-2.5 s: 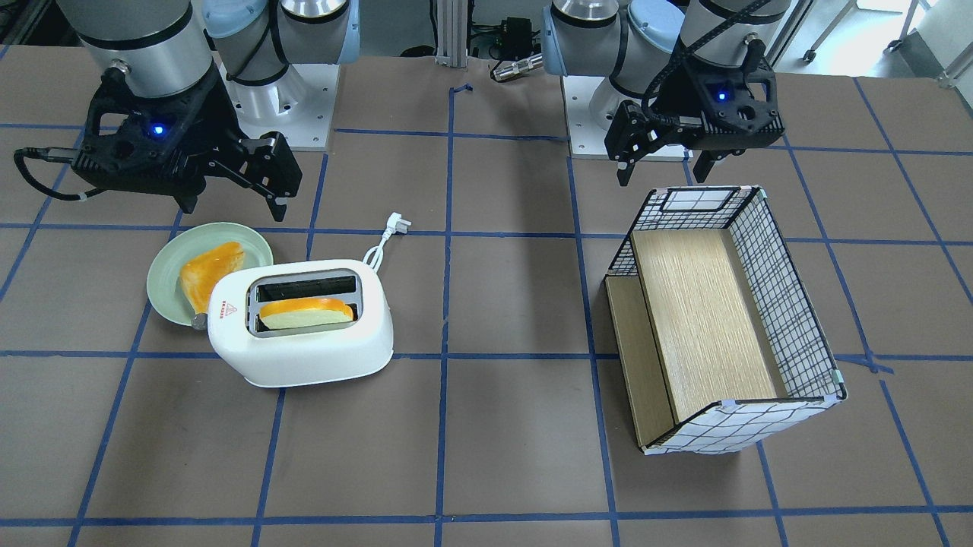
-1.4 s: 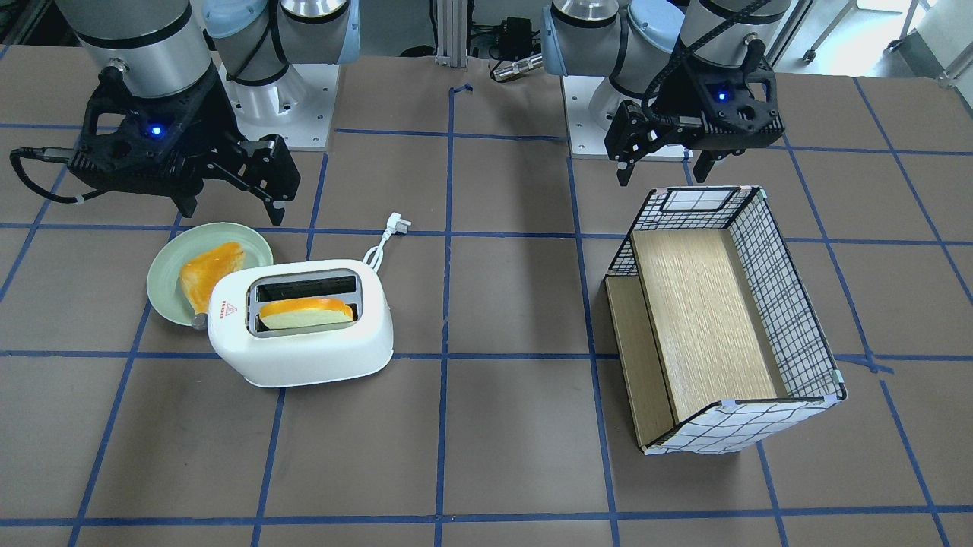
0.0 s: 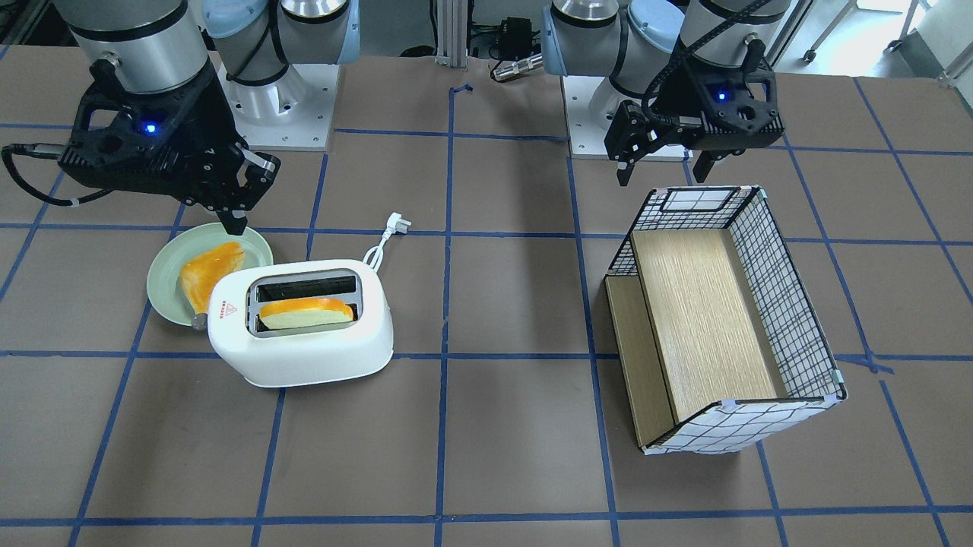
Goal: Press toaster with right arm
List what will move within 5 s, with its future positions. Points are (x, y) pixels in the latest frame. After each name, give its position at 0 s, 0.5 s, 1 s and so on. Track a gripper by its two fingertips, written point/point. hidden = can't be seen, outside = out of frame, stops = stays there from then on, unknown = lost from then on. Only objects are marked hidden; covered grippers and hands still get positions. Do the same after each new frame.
robot's right gripper: (238, 228)/(238, 228) (225, 231)/(225, 231) (145, 252)/(145, 252) (105, 281)/(104, 281) (136, 295)/(136, 295) (157, 311)/(157, 311) (177, 310)/(176, 310) (188, 310)/(188, 310) (199, 311)/(199, 311) stops

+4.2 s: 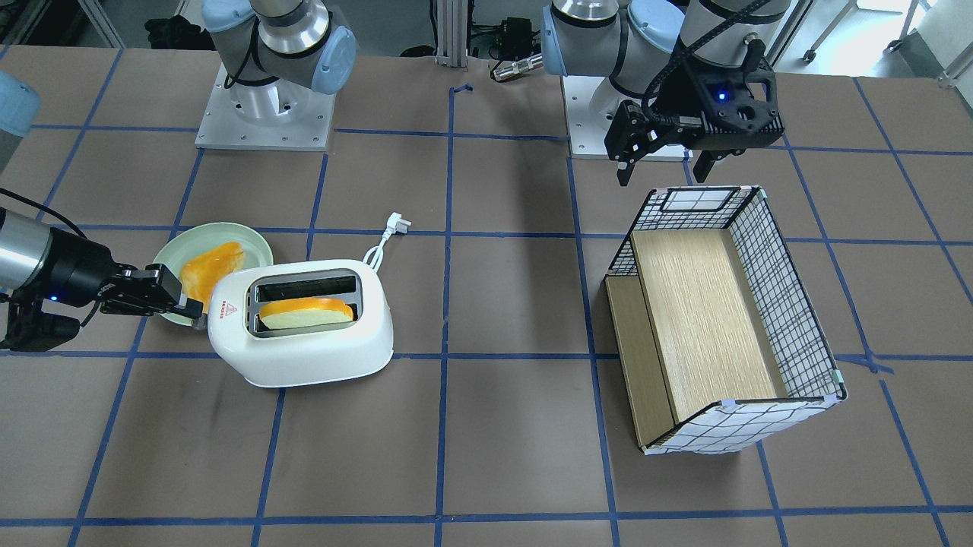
robot's right gripper: (200, 311)/(200, 311) (203, 312)/(203, 312) (204, 315)/(204, 315) (206, 315)/(205, 316) (209, 321)/(209, 321) (212, 326)/(212, 326) (216, 327)/(216, 327) (217, 327)/(217, 327) (215, 326)/(215, 327) (202, 318)/(202, 318) (190, 306)/(190, 306)

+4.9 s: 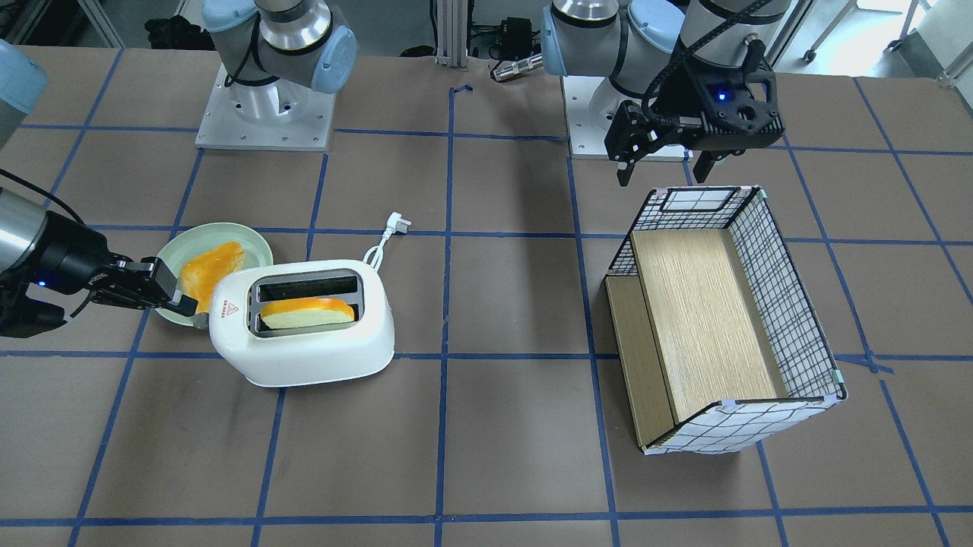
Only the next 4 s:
robot's right gripper: (195, 309)/(194, 309) (159, 265)/(159, 265) (159, 210)/(159, 210) (209, 198)/(208, 198) (228, 208)/(228, 208) (225, 227)/(224, 227) (220, 240)/(219, 240) (246, 239)/(186, 236) (257, 235)/(170, 230)

